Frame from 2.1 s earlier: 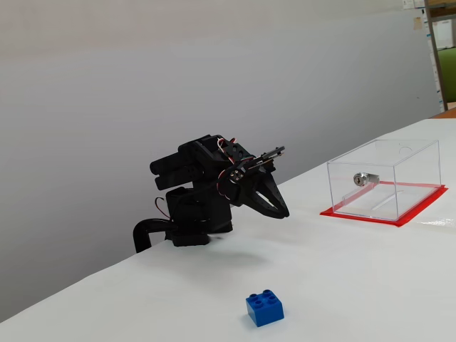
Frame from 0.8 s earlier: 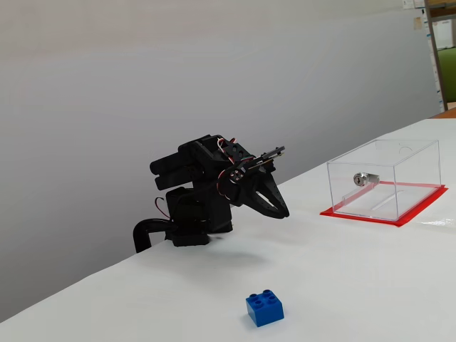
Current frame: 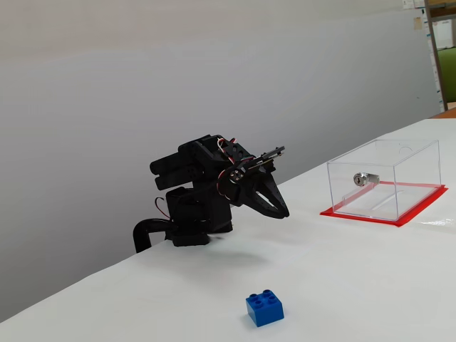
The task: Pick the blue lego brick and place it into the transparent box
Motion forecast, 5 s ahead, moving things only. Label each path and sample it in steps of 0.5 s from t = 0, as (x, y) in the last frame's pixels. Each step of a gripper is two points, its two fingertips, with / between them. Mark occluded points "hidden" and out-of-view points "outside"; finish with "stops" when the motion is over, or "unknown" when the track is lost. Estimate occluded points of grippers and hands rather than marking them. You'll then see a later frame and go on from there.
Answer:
black robot gripper: (283, 217)/(288, 215) (283, 217)/(288, 215) (283, 217)/(288, 215) (283, 217)/(288, 215) (283, 217)/(288, 215) (283, 218)/(288, 216) (283, 219)/(288, 216) (284, 219)/(289, 217) (281, 182)/(286, 180) (263, 180)/(269, 178) (244, 200)/(259, 196)

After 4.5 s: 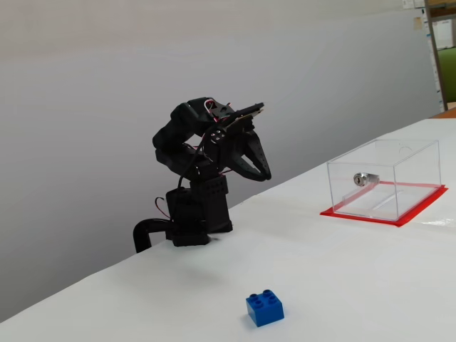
blue lego brick: (265, 309) (265, 309) (265, 309) (265, 309) (265, 309) (265, 309) (265, 309) (265, 309) (265, 309) (274, 306) (280, 295)
black robot gripper: (263, 180)/(269, 178) (244, 200)/(259, 196) (225, 220)/(248, 214) (206, 241)/(238, 232) (194, 252)/(244, 241) (215, 271)/(266, 259) (227, 291)/(278, 278) (234, 304)/(284, 290) (241, 319)/(289, 306) (258, 317)/(289, 306) (263, 307)/(296, 295)

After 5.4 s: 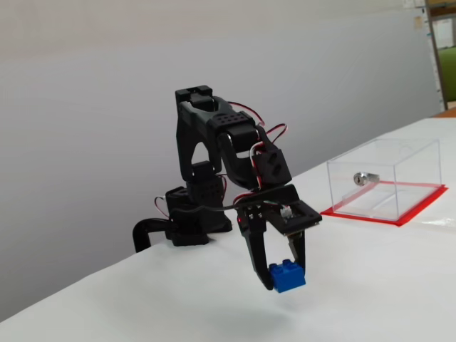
blue lego brick: (287, 276) (284, 187) (286, 96) (314, 96) (343, 96) (371, 96) (375, 100) (379, 102) (382, 118) (389, 176) (397, 180)
black robot gripper: (270, 289)/(303, 276) (269, 202)/(301, 189) (274, 105)/(300, 93) (308, 104)/(326, 94) (342, 102)/(351, 95) (377, 100)/(377, 96) (382, 105)/(380, 100) (386, 107)/(384, 102) (388, 110)/(385, 105) stops

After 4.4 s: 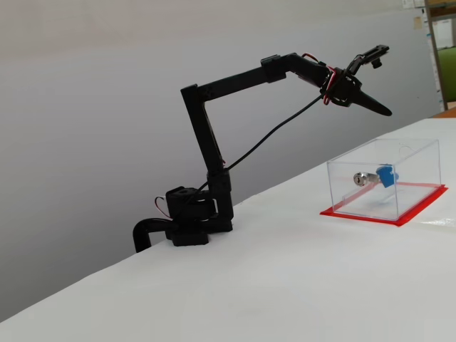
blue lego brick: (388, 175) (396, 179) (403, 183) (408, 186) stops
black robot gripper: (391, 114)/(385, 109) (391, 113)/(385, 108) (390, 111)/(385, 107) (381, 97)/(378, 95) (359, 85)/(361, 83) (311, 109)/(313, 108) (290, 151)/(294, 148) (285, 178)/(291, 176) (289, 197)/(294, 194) (283, 217)/(289, 214) (283, 217)/(288, 214)

